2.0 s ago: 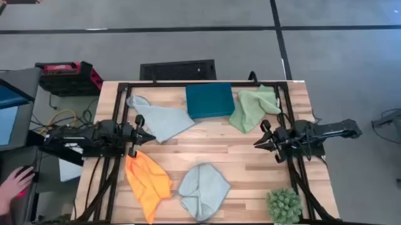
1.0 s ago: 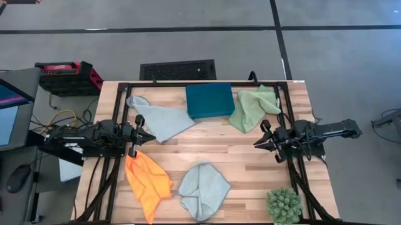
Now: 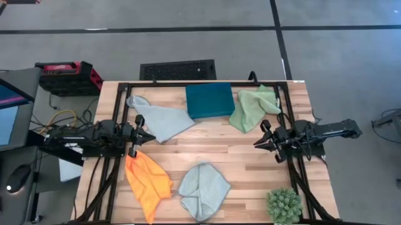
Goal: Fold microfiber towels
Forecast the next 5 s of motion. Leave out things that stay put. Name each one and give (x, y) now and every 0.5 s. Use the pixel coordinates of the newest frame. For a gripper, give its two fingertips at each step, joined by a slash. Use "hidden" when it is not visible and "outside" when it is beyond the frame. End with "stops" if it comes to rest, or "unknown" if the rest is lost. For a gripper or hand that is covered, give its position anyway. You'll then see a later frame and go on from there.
robot's left gripper: (156, 138)/(156, 138) (156, 138)/(156, 138) (154, 138)/(154, 138) (152, 136)/(152, 136) (168, 149)/(168, 149) (170, 166)/(170, 166) (171, 183)/(171, 183) (172, 191)/(172, 191) (175, 186)/(175, 186) (177, 184)/(177, 184) (178, 182)/(178, 186)
robot's right gripper: (255, 147)/(253, 145) (255, 147)/(253, 145) (255, 147)/(253, 145) (255, 146)/(253, 143) (255, 135)/(255, 135) (243, 149)/(243, 149) (242, 174)/(242, 174) (237, 181)/(236, 180) (233, 184)/(231, 178) stops

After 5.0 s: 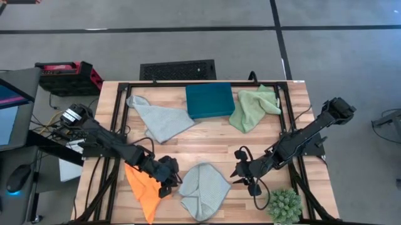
robot's right gripper: (233, 184)/(231, 177) (232, 184)/(230, 177) (225, 180)/(224, 173) (223, 181)/(222, 175) (223, 183)/(222, 177) (229, 188)/(227, 182) (231, 189)/(229, 183) (231, 188)/(229, 182) (231, 186)/(230, 181) (232, 188)/(230, 182) (230, 184)/(229, 183)

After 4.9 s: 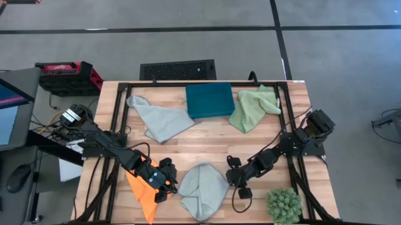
light gray waffle towel: (204, 191) (203, 189) (204, 188) (204, 188) (204, 188) (204, 179) (204, 157) (204, 128) (200, 112) (202, 132) (203, 152)
robot's left gripper: (178, 184)/(178, 190) (180, 182)/(180, 188) (179, 187)/(180, 192) (180, 192)/(182, 196) (181, 192)/(182, 196) (182, 184)/(182, 184) (175, 149)/(175, 149) (172, 114)/(172, 114) (175, 102)/(175, 102) (164, 136)/(164, 136) (169, 170)/(169, 170)
robot's right gripper: (230, 186)/(229, 183) (229, 175)/(229, 175) (227, 174)/(227, 174) (227, 174)/(227, 174) (226, 175)/(226, 175) (232, 166)/(232, 166) (233, 140)/(233, 140) (233, 108)/(233, 108) (231, 101)/(231, 101) (238, 129)/(238, 129) (243, 163)/(243, 163)

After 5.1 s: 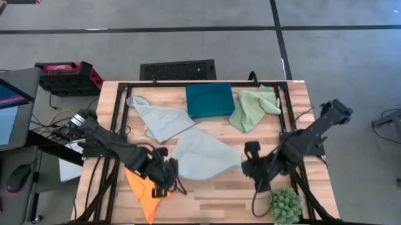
light gray waffle towel: (203, 156) (202, 167) (201, 173) (202, 160) (210, 143) (209, 129) (208, 117) (208, 110) (207, 129) (207, 148) (206, 157)
robot's left gripper: (169, 178)/(169, 178) (168, 202)/(168, 202) (167, 209)/(167, 209) (175, 170)/(175, 170) (177, 136)/(177, 136) (175, 115)/(175, 115) (172, 94)/(172, 94) (175, 113)/(175, 113) (167, 144)/(167, 144) (169, 176)/(169, 176) (171, 170)/(171, 170)
robot's right gripper: (244, 170)/(244, 170) (240, 194)/(240, 194) (241, 194)/(241, 194) (238, 153)/(238, 153) (243, 122)/(244, 122) (243, 114)/(243, 114) (246, 92)/(246, 91) (243, 110)/(243, 110) (247, 144)/(247, 144) (245, 177)/(245, 177) (241, 175)/(241, 174)

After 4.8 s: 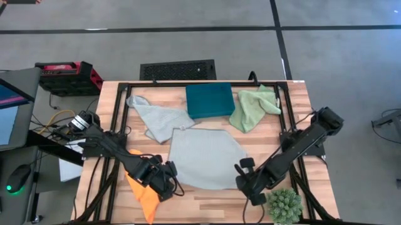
light gray waffle towel: (206, 159) (206, 154) (206, 149) (206, 147) (206, 146) (206, 146) (206, 146) (206, 146) (206, 146) (208, 146) (217, 146)
robot's left gripper: (169, 180)/(169, 180) (171, 158)/(171, 158) (170, 141)/(170, 141) (171, 134)/(171, 134) (171, 129)/(172, 130) (171, 130)/(175, 134) (171, 155)/(173, 161) (171, 155)/(172, 161) (169, 154)/(171, 158) (178, 151)/(178, 152) (202, 141)/(202, 141)
robot's right gripper: (244, 184)/(244, 183) (243, 158)/(243, 158) (245, 141)/(245, 141) (244, 135)/(244, 134) (244, 134)/(245, 131) (242, 133)/(246, 127) (235, 151)/(238, 143) (234, 159)/(236, 151) (234, 159)/(236, 151) (236, 157)/(238, 149) (240, 153)/(242, 146)

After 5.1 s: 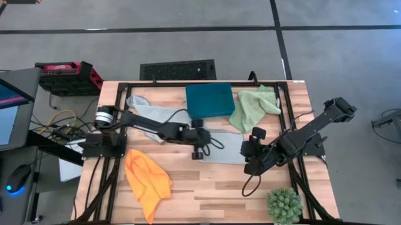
robot's left gripper: (208, 141)/(208, 141) (231, 142)/(231, 142) (234, 146)/(234, 146) (235, 143)/(234, 148) (224, 142)/(222, 148) (213, 153)/(211, 160) (215, 158)/(214, 165) (216, 159)/(215, 166) (215, 159)/(214, 165) (212, 158)/(212, 159) (210, 156)/(210, 156)
robot's right gripper: (241, 153)/(242, 146) (243, 157)/(244, 149) (243, 157)/(245, 149) (243, 157)/(245, 149) (245, 159)/(246, 151) (240, 167)/(239, 159) (241, 165)/(241, 157) (240, 164)/(240, 157) (240, 165)/(239, 158) (240, 162)/(240, 160) (237, 160)/(237, 160)

